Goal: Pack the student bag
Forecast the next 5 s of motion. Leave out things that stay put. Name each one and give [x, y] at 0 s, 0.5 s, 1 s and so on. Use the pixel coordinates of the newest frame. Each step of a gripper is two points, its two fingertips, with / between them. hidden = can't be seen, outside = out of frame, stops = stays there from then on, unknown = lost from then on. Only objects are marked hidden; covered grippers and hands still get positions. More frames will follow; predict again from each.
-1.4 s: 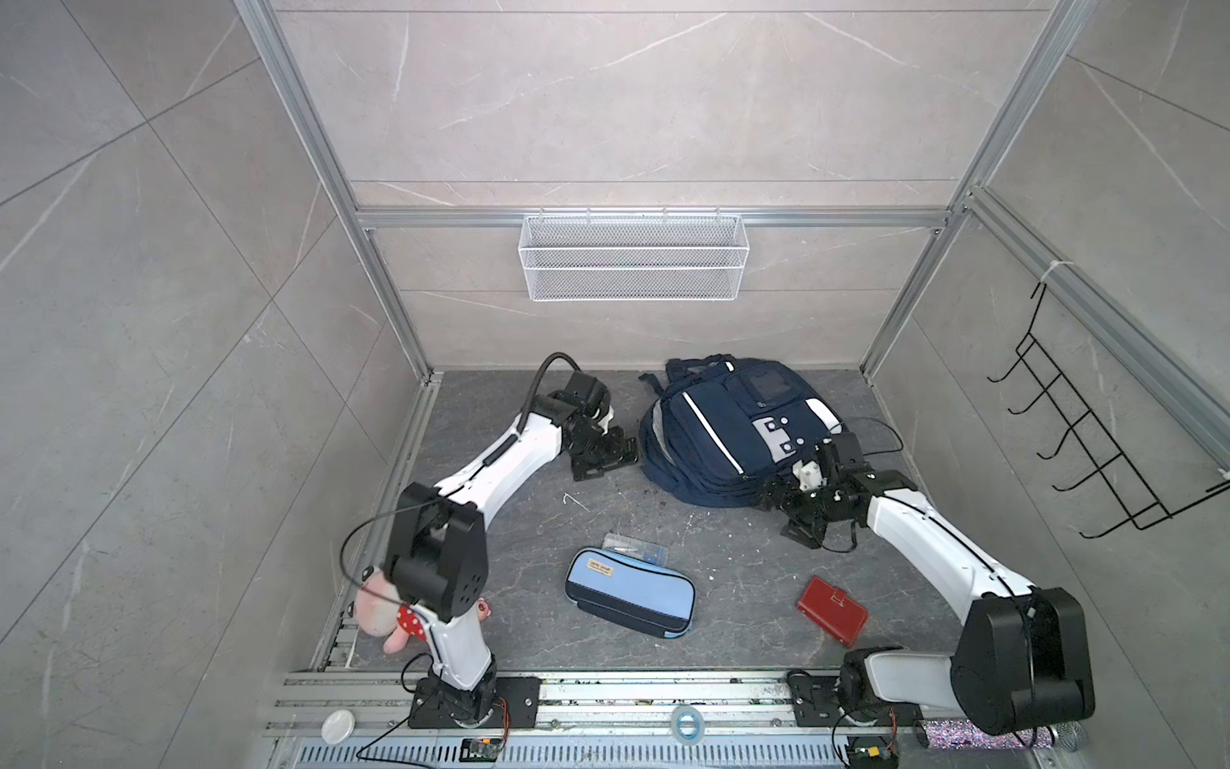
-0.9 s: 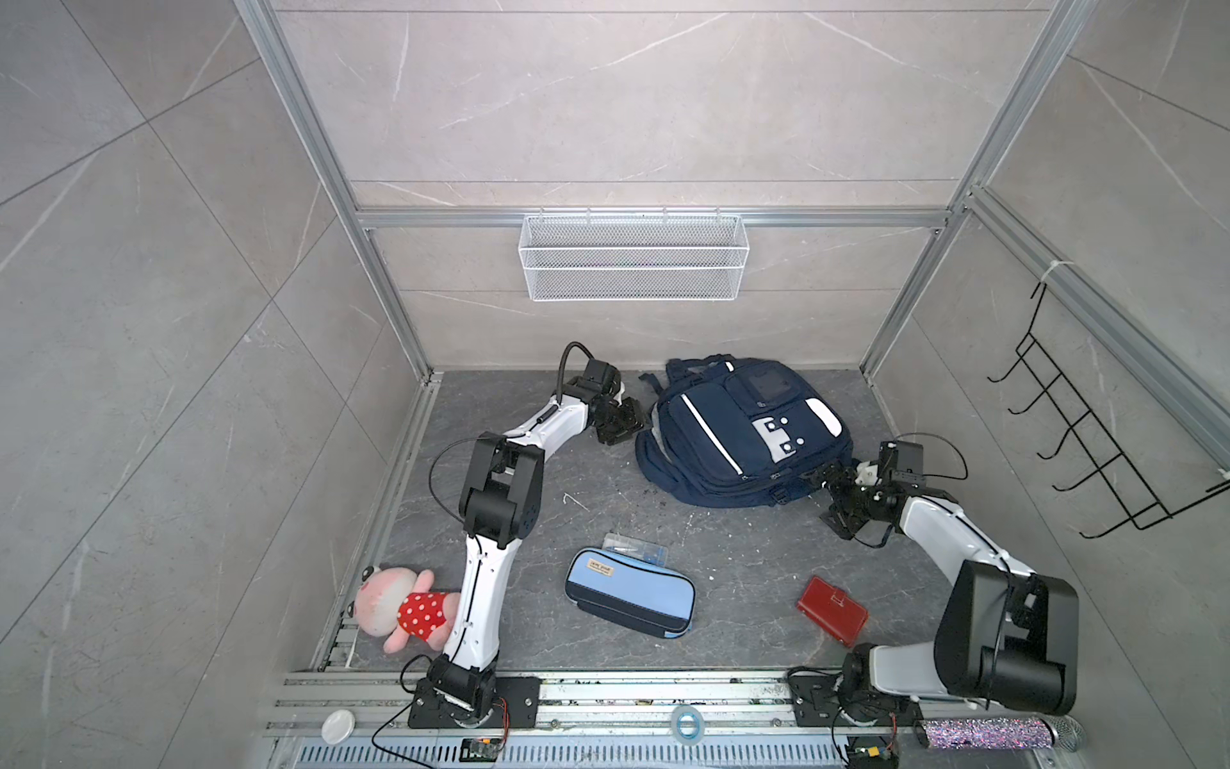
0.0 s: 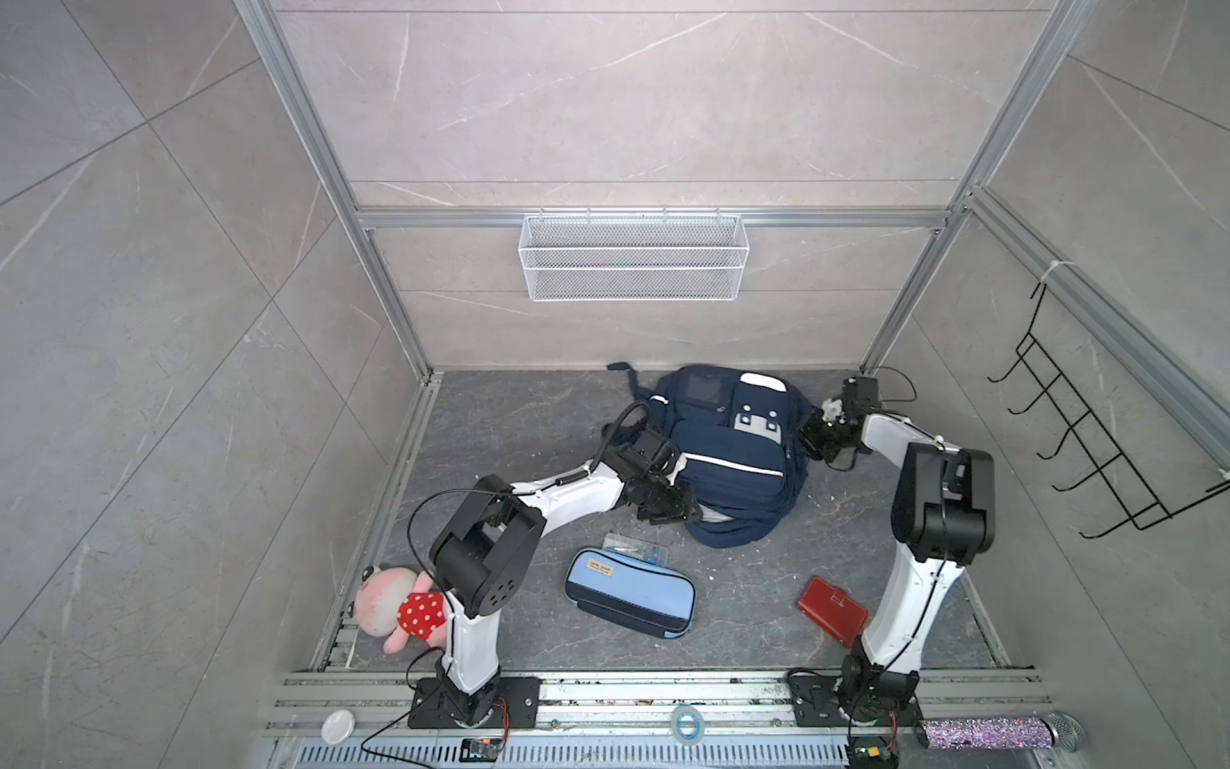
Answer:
navy blue backpack: [726, 448] [709, 448] [692, 448] [675, 448] [663, 425] [667, 423] [661, 423] [652, 419] stops
robot's left gripper: [683, 518]/[700, 516] [614, 468]/[642, 454] [591, 417]/[621, 398] [606, 420]/[612, 415] [591, 447]/[599, 441] [592, 470]/[618, 453] [558, 443]/[593, 423] [567, 465]/[591, 451] [575, 481]/[606, 458] [566, 488]/[601, 467] [594, 484]/[620, 460]
robot's right gripper: [784, 435]/[793, 445] [757, 412]/[780, 429] [736, 487]/[766, 510] [724, 499]/[735, 508] [741, 431]/[747, 436] [731, 385]/[760, 399] [732, 458]/[761, 481] [720, 437]/[741, 460] [722, 408]/[746, 424] [730, 423]/[762, 437] [650, 471]/[674, 472]

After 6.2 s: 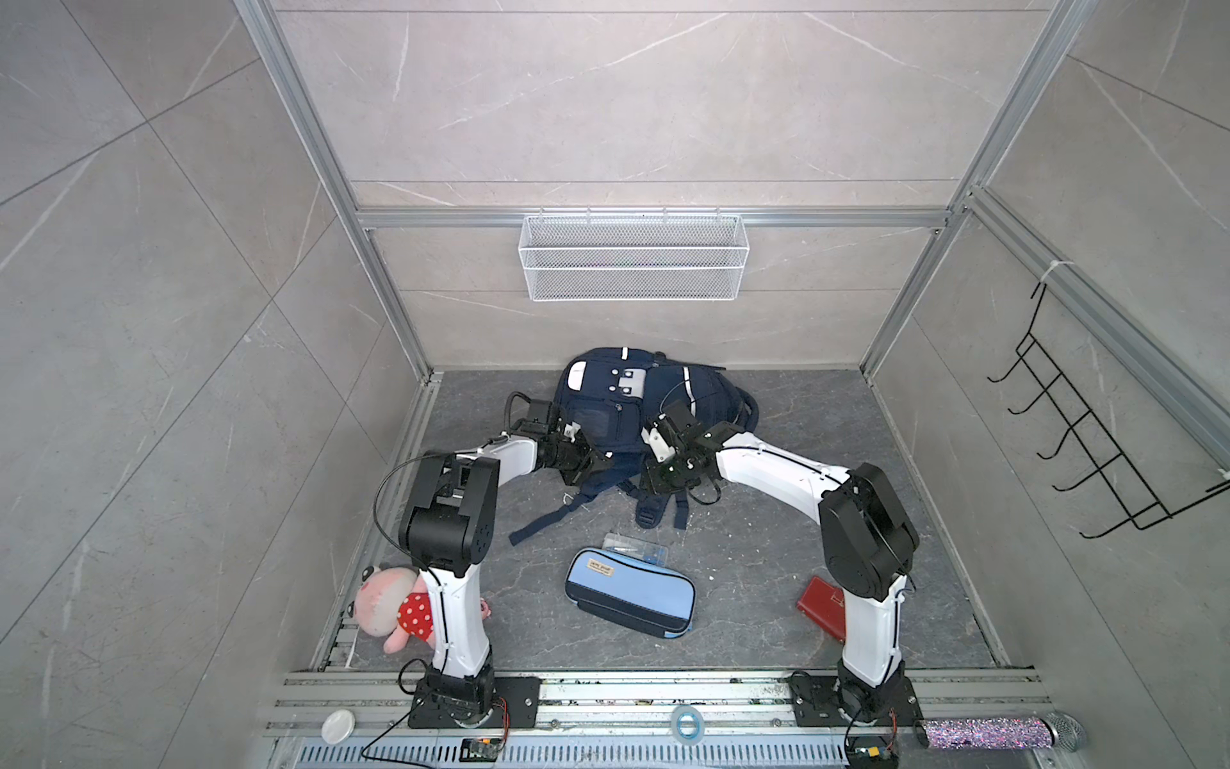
robot's left gripper: [613, 465]/[613, 465] [614, 457]/[614, 457] [615, 453]/[615, 453] [615, 452]/[615, 452] [614, 450]/[614, 450] [611, 451]/[611, 451] [613, 444]/[613, 444] [614, 446]/[614, 446] [610, 444]/[610, 444] [605, 443]/[605, 443] [598, 443]/[598, 443]
robot's right gripper: [642, 490]/[659, 486] [636, 463]/[652, 460] [637, 479]/[653, 476] [634, 465]/[647, 464] [638, 461]/[644, 460] [646, 466]/[649, 466] [656, 458]/[658, 457] [659, 456]/[663, 455] [669, 460]/[682, 457] [691, 465]/[691, 465] [659, 463]/[681, 456]

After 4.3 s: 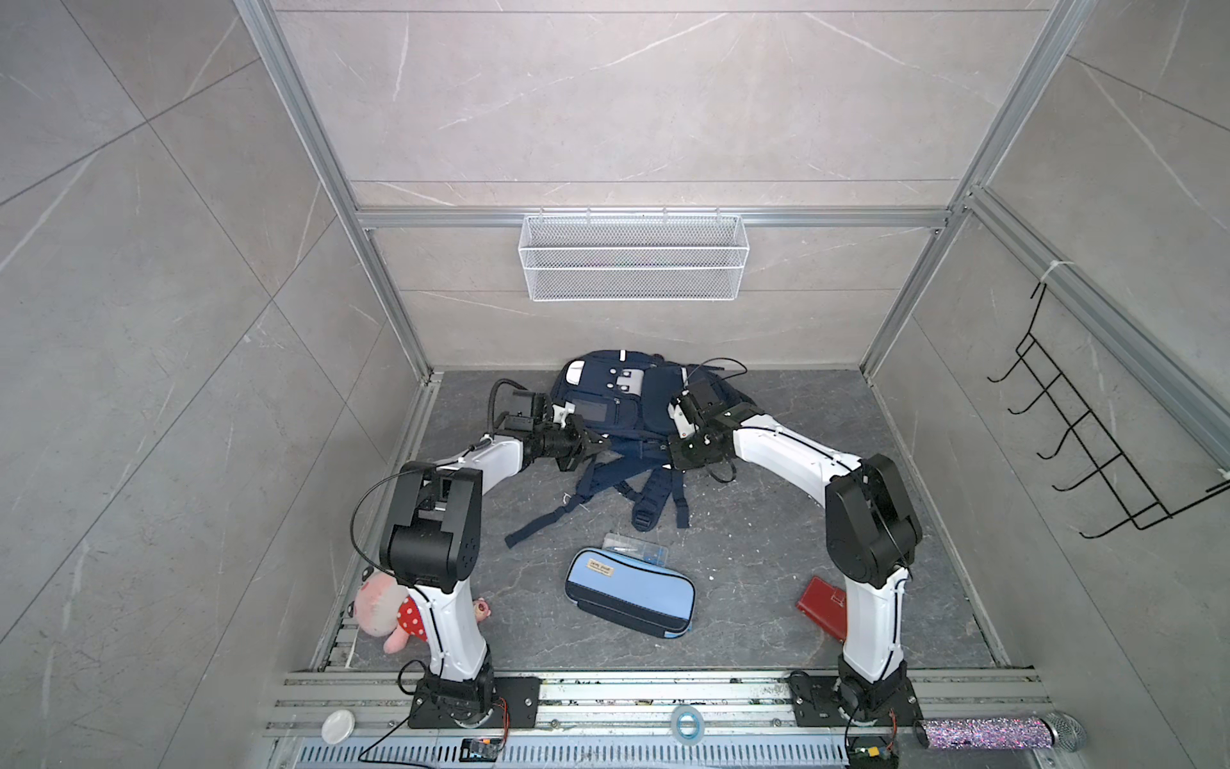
robot's left gripper: [609, 444]/[609, 444] [598, 442]/[599, 442] [598, 445]/[598, 445] [598, 445]/[598, 445] [598, 443]/[598, 443] [598, 442]/[598, 442] [599, 441]/[599, 441] [602, 440]/[602, 440] [596, 442]/[596, 442] [595, 421]/[595, 421] [570, 448]/[597, 422]
robot's right gripper: [676, 460]/[676, 460] [686, 461]/[700, 458] [644, 453]/[663, 446] [648, 466]/[665, 460] [645, 462]/[661, 458] [648, 458]/[652, 458] [658, 463]/[659, 462] [673, 457]/[675, 457] [722, 451]/[724, 452] [729, 460]/[730, 460] [687, 474]/[689, 474]

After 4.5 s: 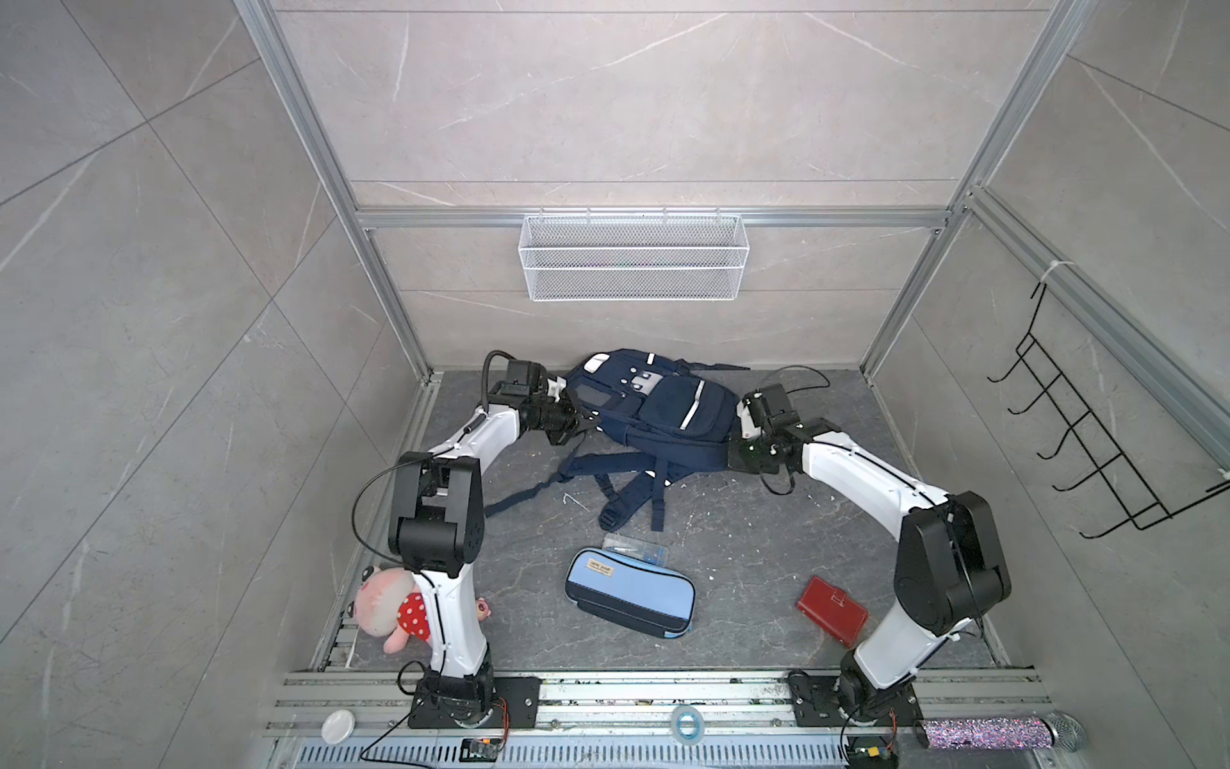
navy blue backpack: [652, 415] [640, 417] [628, 419] [618, 421] [615, 421] [618, 423] [619, 426] [636, 423] stops
robot's left gripper: [595, 421]/[595, 421] [570, 448]/[597, 422] [601, 463]/[626, 434] [583, 478]/[607, 449] [607, 479]/[613, 471] [609, 474]/[610, 472] [596, 473]/[598, 472] [607, 456]/[608, 455] [603, 454]/[604, 453] stops
robot's right gripper: [729, 460]/[730, 460] [687, 474]/[689, 474] [648, 482]/[649, 482] [640, 484]/[642, 483] [635, 484]/[637, 483] [684, 486]/[686, 486] [711, 489]/[713, 489] [726, 488]/[726, 489] [704, 487]/[705, 487] [687, 489]/[702, 486] [689, 489]/[699, 486]

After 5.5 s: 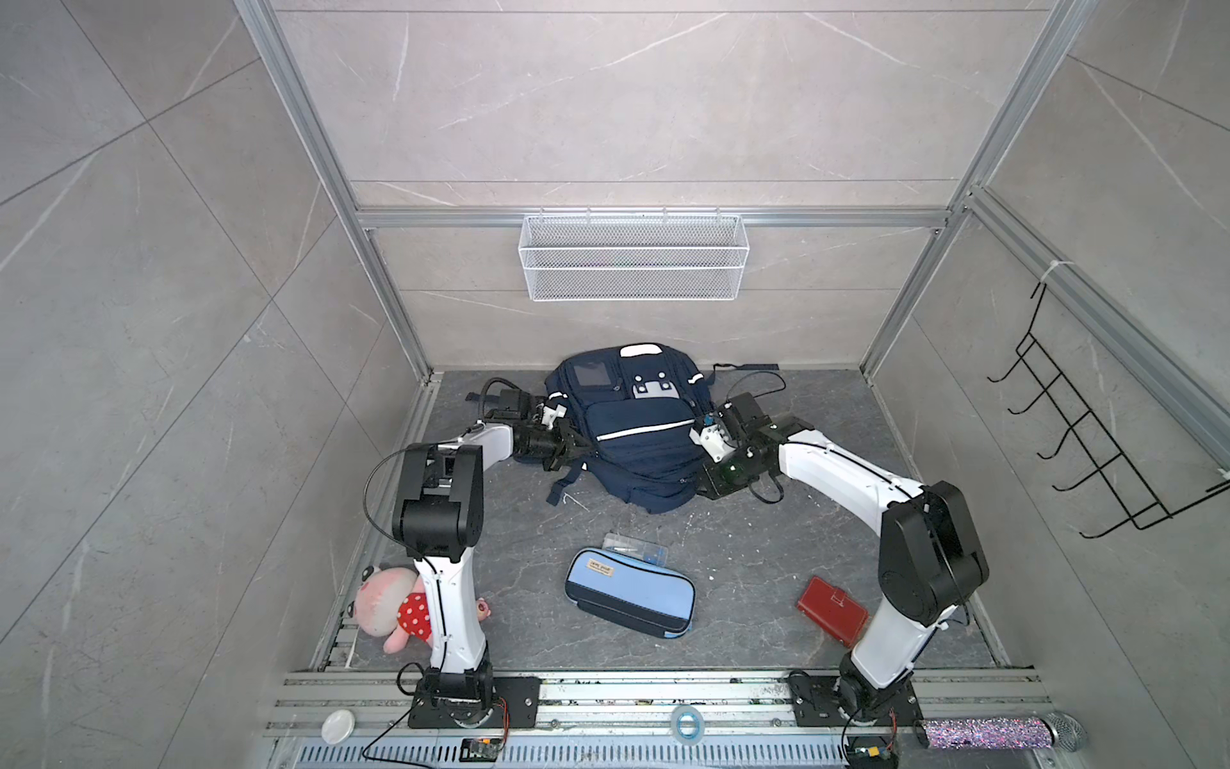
robot's left gripper: [593, 449]/[593, 448] [593, 449]/[594, 448] [592, 450]/[593, 449] [592, 451]/[593, 450] [589, 451]/[589, 450] [588, 452]/[589, 451] [588, 452]/[589, 451] [586, 459]/[587, 457] [558, 446]/[584, 422] [578, 494]/[610, 472] [600, 492]/[600, 492]
robot's right gripper: [697, 492]/[711, 486] [678, 477]/[697, 466] [678, 490]/[696, 478] [674, 489]/[690, 477] [674, 493]/[682, 486] [676, 491]/[678, 489] [675, 488]/[676, 487] [716, 484]/[717, 484] [683, 497]/[684, 496] [634, 510]/[635, 509] [631, 508]/[633, 507]

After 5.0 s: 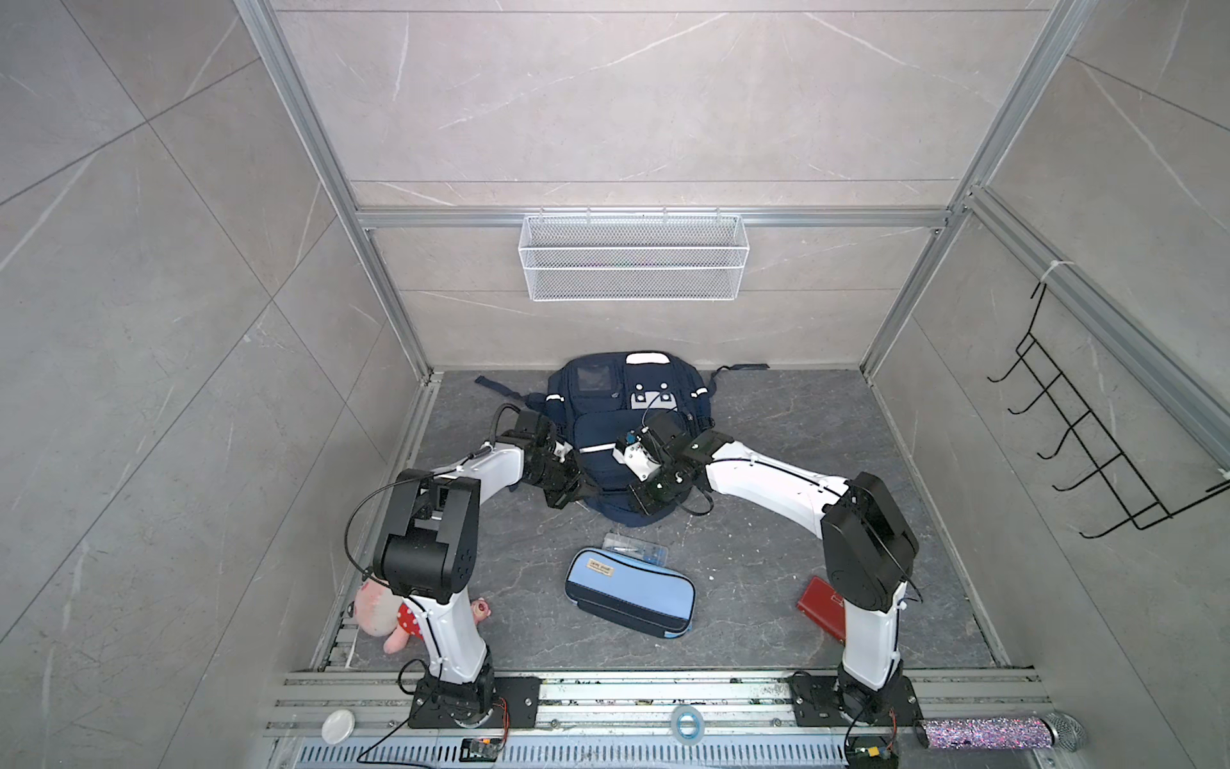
navy blue backpack: [628, 431] [654, 428] [679, 426] [693, 425] [690, 425] [682, 425] [682, 425] [682, 425] [682, 425] [673, 427] [669, 429]
robot's left gripper: [600, 492]/[600, 492] [618, 482]/[618, 482] [613, 461]/[614, 461] [605, 445]/[605, 445] [582, 452]/[606, 433] [616, 467]/[628, 458] [618, 465]/[618, 465] [618, 467]/[618, 466] [616, 468]/[616, 467] [599, 461]/[602, 460] [576, 459]/[595, 447]
robot's right gripper: [631, 508]/[633, 507] [665, 521]/[666, 520] [705, 515]/[707, 515] [732, 495]/[733, 496] [705, 487]/[707, 487] [680, 497]/[681, 497] [702, 493]/[704, 493] [728, 485]/[729, 485] [729, 482]/[731, 482] [708, 457]/[726, 459] [692, 424]/[712, 427]

